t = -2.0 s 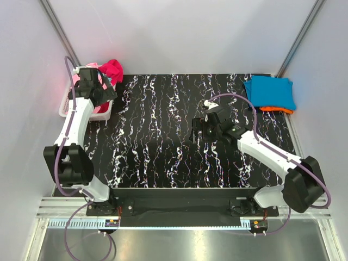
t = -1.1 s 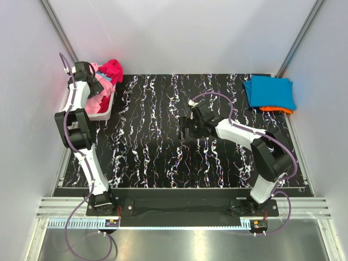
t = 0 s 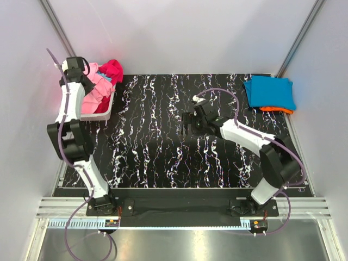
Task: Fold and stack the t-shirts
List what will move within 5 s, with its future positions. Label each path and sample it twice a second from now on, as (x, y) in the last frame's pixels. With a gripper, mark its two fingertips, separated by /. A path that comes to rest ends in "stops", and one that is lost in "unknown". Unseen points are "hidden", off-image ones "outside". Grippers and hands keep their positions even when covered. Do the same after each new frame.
pink t-shirt: (95, 89) (114, 105) (132, 123) (150, 135) (165, 137) (192, 141) (193, 147) (186, 151) (184, 152) stops
robot's left gripper: (89, 91)/(89, 91) (135, 77)/(135, 77) (159, 116)/(159, 116) (206, 143)/(206, 143) (210, 121)/(210, 121) (217, 92)/(217, 92) (215, 106)/(215, 106) (142, 142)/(158, 142) (137, 165)/(153, 159) (145, 164)/(157, 155) (141, 160)/(151, 150)
robot's right gripper: (183, 133)/(199, 131) (208, 105)/(229, 106) (224, 101)/(247, 105) (229, 110)/(252, 113) (240, 105)/(263, 112) (264, 107)/(285, 119) (261, 109)/(281, 121) (255, 108)/(275, 119) (231, 121)/(249, 127) (192, 150)/(207, 148) (172, 167)/(182, 163)

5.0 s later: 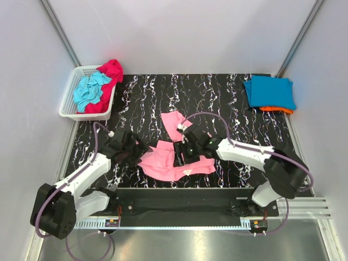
robot's left gripper: (142, 160)/(152, 150) (137, 159)/(146, 149) (135, 159)/(145, 149) (135, 160)/(144, 150) (143, 140)/(150, 131) (148, 139)/(154, 133) (145, 145)/(151, 140) (147, 143)/(154, 139) (148, 148)/(154, 144) (150, 142)/(154, 140) (150, 144)/(153, 142)
robot's right gripper: (174, 166)/(184, 162) (159, 157)/(168, 154) (162, 159)/(163, 159) (169, 148)/(169, 148) (175, 156)/(175, 156) (176, 157)/(176, 157) stops

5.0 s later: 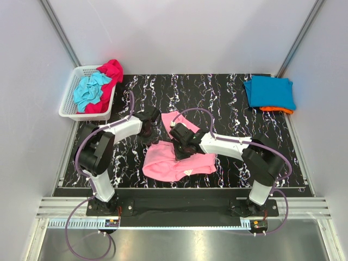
pink t-shirt: (181, 152) (179, 151) (167, 149) (152, 148) (145, 150) (138, 152) (135, 152) (141, 152) (155, 152) (170, 150) (172, 144)
robot's left gripper: (151, 144)/(153, 143) (149, 142)/(149, 142) (118, 132)/(118, 132) (69, 128)/(69, 128) (81, 131)/(81, 131) (83, 133)/(83, 133) (84, 134)/(84, 134) (88, 136)/(88, 136) (70, 135)/(70, 135) (89, 111)/(89, 111) (121, 105)/(121, 105)
robot's right gripper: (178, 159)/(178, 159) (174, 158)/(184, 155) (189, 137)/(208, 135) (192, 144)/(207, 143) (166, 158)/(174, 157) (159, 163)/(166, 162) (159, 162)/(161, 162) (172, 151)/(172, 151) (208, 124)/(208, 124) (207, 117)/(207, 117) (204, 114)/(205, 114)

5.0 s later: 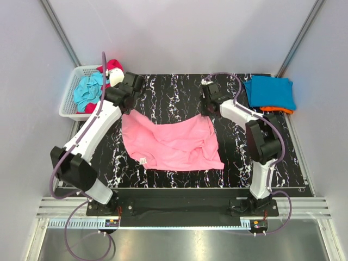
pink t-shirt: (172, 144) (172, 145) (172, 145) (172, 145) (174, 142) (172, 139) (168, 136) (170, 142) (173, 148) (175, 153) (175, 153)
robot's left gripper: (121, 105)/(121, 105) (120, 112)/(120, 112) (122, 118)/(122, 118) (124, 118)/(124, 118) (122, 117)/(122, 117) (101, 103)/(101, 103) (64, 94)/(64, 94) (135, 97)/(135, 97) (130, 104)/(130, 104) (131, 108)/(131, 108) (131, 110)/(131, 110)
robot's right gripper: (203, 113)/(205, 113) (207, 103)/(219, 103) (203, 135)/(211, 135) (199, 142)/(207, 143) (204, 124)/(204, 124) (228, 115)/(228, 115) (244, 107)/(244, 107) (214, 124)/(221, 124) (208, 121)/(213, 121) (212, 134)/(217, 134) (215, 139)/(220, 139)

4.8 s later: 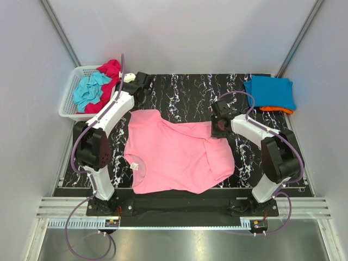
robot's left gripper: (131, 109)/(131, 109) (131, 110)/(131, 110) (129, 111)/(129, 111) (126, 109)/(126, 109) (126, 109)/(126, 109) (126, 110)/(126, 110) (126, 110)/(126, 110) (126, 112)/(126, 112) stops
robot's right gripper: (213, 137)/(218, 137) (216, 139)/(220, 139) (216, 135)/(216, 135) (221, 103)/(227, 103) (218, 109)/(224, 109) (213, 123)/(216, 123) (217, 125)/(220, 124) (215, 123)/(222, 122) (215, 120)/(222, 119) (215, 123)/(221, 122) (218, 123)/(223, 122)

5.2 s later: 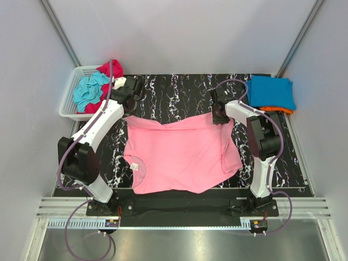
pink t-shirt: (179, 152) (179, 152) (179, 152) (179, 152) (179, 152) (179, 152) (180, 152) (180, 152) (178, 148) (167, 148) (179, 139)
robot's left gripper: (124, 114)/(124, 114) (124, 114)/(124, 114) (124, 114)/(124, 114) (124, 114)/(124, 114) (124, 114)/(124, 114) (124, 114)/(124, 114) (124, 114)/(124, 114) (123, 115)/(123, 115) (97, 108)/(97, 108) (25, 119)/(25, 119) (93, 63)/(93, 63)
robot's right gripper: (217, 123)/(222, 123) (217, 120)/(222, 119) (219, 119)/(223, 119) (218, 121)/(222, 121) (219, 121)/(223, 121) (217, 120)/(222, 120) (217, 123)/(220, 123) (224, 119)/(224, 119) (257, 93)/(257, 93) (301, 104)/(301, 104) (254, 84)/(254, 84)

